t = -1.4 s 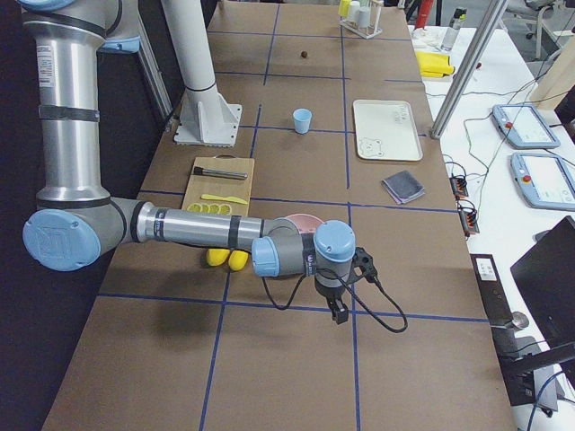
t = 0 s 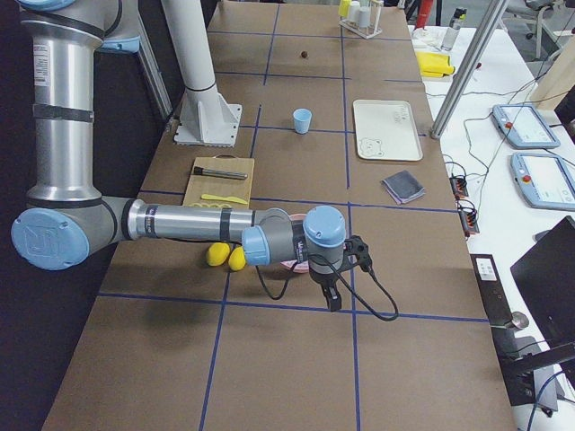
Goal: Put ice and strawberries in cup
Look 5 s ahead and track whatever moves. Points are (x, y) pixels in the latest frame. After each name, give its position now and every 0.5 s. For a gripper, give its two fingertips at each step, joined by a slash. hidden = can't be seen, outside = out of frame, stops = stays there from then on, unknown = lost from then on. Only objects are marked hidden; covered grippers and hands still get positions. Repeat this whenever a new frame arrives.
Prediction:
clear ice cube: hidden hidden hidden (315, 255) (315, 255) (315, 255) (316, 255) (319, 251) (322, 248) (323, 231) (323, 192)
black robot gripper: (332, 311)/(339, 308) (325, 290)/(332, 288) (319, 270)/(324, 268) (315, 256)/(320, 254) (314, 252)/(319, 250) (314, 254)/(318, 253) (314, 256)/(319, 255) (317, 253)/(322, 251) (320, 250)/(325, 248) (322, 233)/(327, 231) (322, 194)/(327, 191)

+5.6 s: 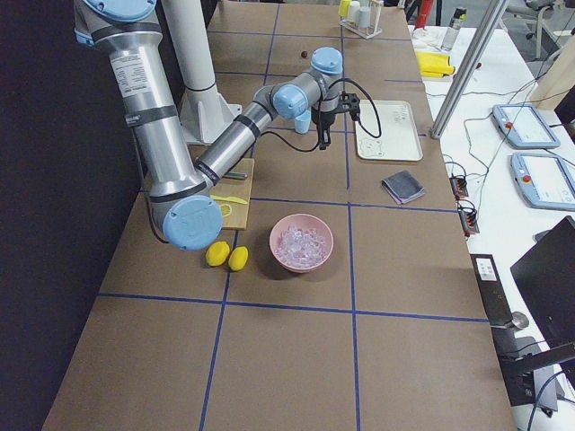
clear ice cube: (323, 147) (312, 122) (309, 111) (307, 102) (306, 107) (305, 111) (305, 112) hidden hidden hidden hidden
black robot gripper: (322, 149)/(326, 145) (311, 124)/(314, 120) (308, 113)/(311, 110) (306, 103)/(309, 101) (305, 107)/(308, 106) (304, 112)/(306, 110) (305, 113)/(307, 111) (310, 120)/(313, 117) (315, 132)/(319, 128) (316, 162)/(322, 158) (317, 192)/(325, 188)

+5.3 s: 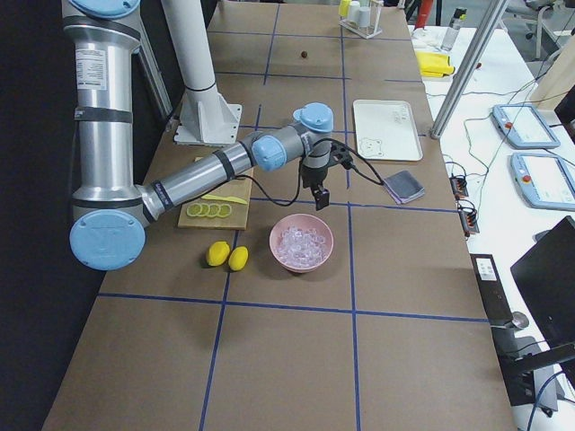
clear ice cube: (305, 235) (305, 235) (305, 235) (305, 235) (305, 235) (305, 235) (305, 235) (305, 235) (305, 231) (311, 203) (314, 174)
black robot gripper: (318, 209)/(327, 205) (315, 220)/(323, 216) (312, 231)/(320, 228) (309, 237)/(317, 234) (306, 238)/(314, 234) (304, 238)/(312, 234) (302, 238)/(311, 234) (300, 238)/(309, 233) (301, 234)/(311, 229) (307, 205)/(317, 200) (312, 176)/(320, 171)

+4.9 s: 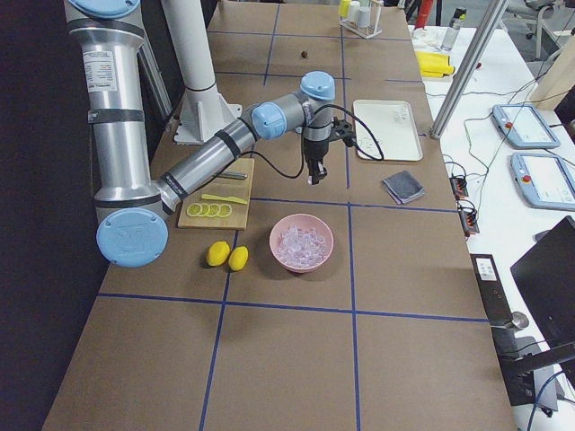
clear ice cube: (315, 181) (311, 155) (306, 129) (301, 103) (301, 107) (302, 113) hidden hidden hidden hidden hidden
black robot gripper: (313, 183)/(322, 178) (309, 157)/(315, 153) (304, 130)/(309, 127) (300, 104)/(303, 102) (301, 108)/(303, 106) (301, 114)/(304, 112) (304, 114)/(307, 113) (307, 115)/(309, 113) (312, 121)/(315, 118) (318, 136)/(323, 131) (316, 173)/(323, 169)

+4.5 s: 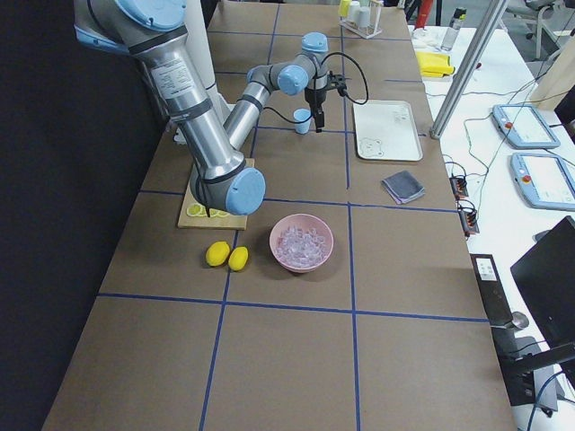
clear ice cube: (308, 251) (308, 251) (308, 251) (308, 251) (308, 251) (308, 251) (308, 251) (307, 249) (307, 247) (307, 234) (309, 206)
black robot gripper: (318, 132)/(323, 127) (316, 170)/(323, 165) (315, 207)/(323, 203) (314, 228)/(322, 224) (312, 244)/(321, 240) (310, 253)/(318, 250) (306, 255)/(314, 252) (305, 252)/(313, 249) (304, 249)/(312, 245) (305, 236)/(313, 233) (308, 209)/(316, 205)

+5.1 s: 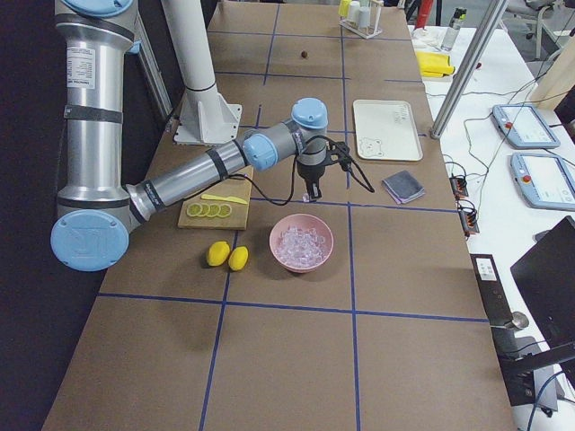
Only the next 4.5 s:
clear ice cube: (309, 198) (312, 170) (313, 142) (309, 116) (306, 108) (305, 109) (304, 110) hidden hidden hidden
black robot gripper: (309, 200)/(317, 197) (312, 171)/(317, 168) (312, 143)/(316, 141) (308, 117)/(311, 115) (305, 108)/(308, 107) (304, 110)/(307, 108) (305, 112)/(307, 110) (316, 119)/(319, 117) (327, 127)/(330, 124) (342, 164)/(350, 159)

